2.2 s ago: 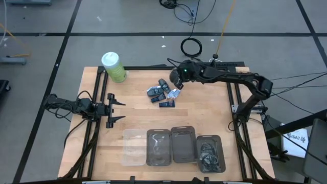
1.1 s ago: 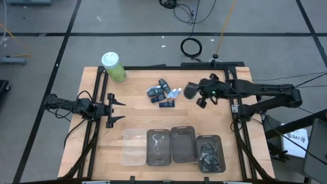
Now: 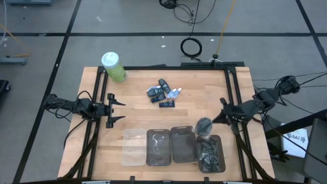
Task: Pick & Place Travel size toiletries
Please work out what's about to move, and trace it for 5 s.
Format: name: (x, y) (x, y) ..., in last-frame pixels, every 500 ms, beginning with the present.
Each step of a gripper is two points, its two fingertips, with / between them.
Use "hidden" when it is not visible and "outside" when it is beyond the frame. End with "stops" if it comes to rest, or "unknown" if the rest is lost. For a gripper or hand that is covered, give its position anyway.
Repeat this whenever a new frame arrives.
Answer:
round black item in plastic wrap: (203, 127) (212, 146) (211, 150) (209, 150) stops
robot's right gripper: (213, 122)/(213, 122) (222, 139)/(222, 139) (220, 149)/(220, 149) (219, 150)/(218, 149) (217, 150)/(217, 148) (203, 124)/(203, 123) (202, 105)/(202, 105) (209, 98)/(209, 98) (208, 100)/(208, 100) stops

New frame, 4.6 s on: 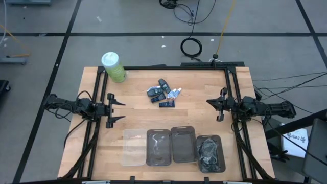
robot's left gripper: (127, 106)/(126, 116) (124, 103)/(123, 113) (125, 97)/(124, 105) (124, 89)/(126, 93) (134, 80)/(141, 84) (147, 85)/(153, 90) (151, 87)/(156, 93) (148, 90)/(153, 96) (150, 89)/(154, 96) (150, 91)/(153, 96) (152, 89)/(155, 94)

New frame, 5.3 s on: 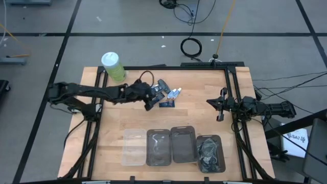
dark grey deodorant bottle: (155, 90) (153, 117) (143, 133) (139, 141) (136, 147) (137, 149) (137, 150) stops
robot's left gripper: (153, 90)/(156, 95) (149, 117)/(150, 124) (139, 139)/(142, 143) (134, 144)/(138, 146) (131, 147)/(136, 149) (132, 145)/(137, 148) (144, 116)/(147, 123) (146, 87)/(152, 92) (147, 82)/(152, 87) (145, 83)/(150, 89) (148, 87)/(150, 91)

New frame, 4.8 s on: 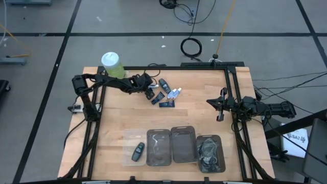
small white toothpaste tube: (152, 87) (153, 88) (154, 93) (154, 100) (154, 108) (158, 106) (171, 105) (176, 105) stops
robot's left gripper: (146, 85)/(150, 90) (150, 90)/(150, 91) (152, 90)/(152, 91) (155, 104)/(155, 104) (154, 111)/(154, 111) (158, 106)/(158, 106) (172, 106)/(172, 106) (176, 106)/(176, 106) stops
robot's right gripper: (207, 101)/(207, 101) (207, 101)/(207, 101) (207, 101)/(207, 101) (207, 101)/(207, 101) (210, 99)/(210, 98) (211, 95)/(211, 95) (206, 96)/(206, 96) (191, 106)/(192, 98) (177, 109)/(178, 98) (177, 108)/(177, 100) (177, 105)/(177, 103)

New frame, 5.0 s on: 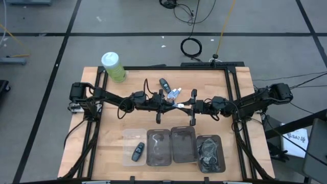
small white toothpaste tube: (178, 106) (179, 109) (188, 136) (188, 138) (185, 143) (182, 148) (179, 152) stops
robot's left gripper: (176, 107)/(176, 107) (174, 102)/(174, 111) (162, 87)/(166, 98) stops
robot's right gripper: (177, 105)/(177, 103) (177, 109)/(177, 108) (185, 135)/(185, 134) (186, 141)/(185, 139) (185, 138)/(183, 132) (179, 103)/(180, 96) (174, 97)/(175, 90) (177, 99)/(178, 92) (183, 103)/(184, 96) (186, 102)/(186, 100) (185, 101)/(185, 100)

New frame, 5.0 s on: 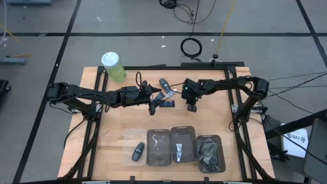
small white toothpaste tube: hidden (184, 105) (181, 126) (186, 137) (188, 144) (188, 147) (188, 149) stops
robot's right gripper: (185, 101)/(185, 100) (179, 107)/(179, 107) (179, 127)/(178, 126) (185, 143)/(184, 142) (186, 146)/(185, 145) (186, 145)/(183, 142) (182, 135)/(180, 130) (178, 98)/(179, 94) (171, 94)/(173, 86) (171, 95)/(173, 88) (171, 100)/(171, 94)

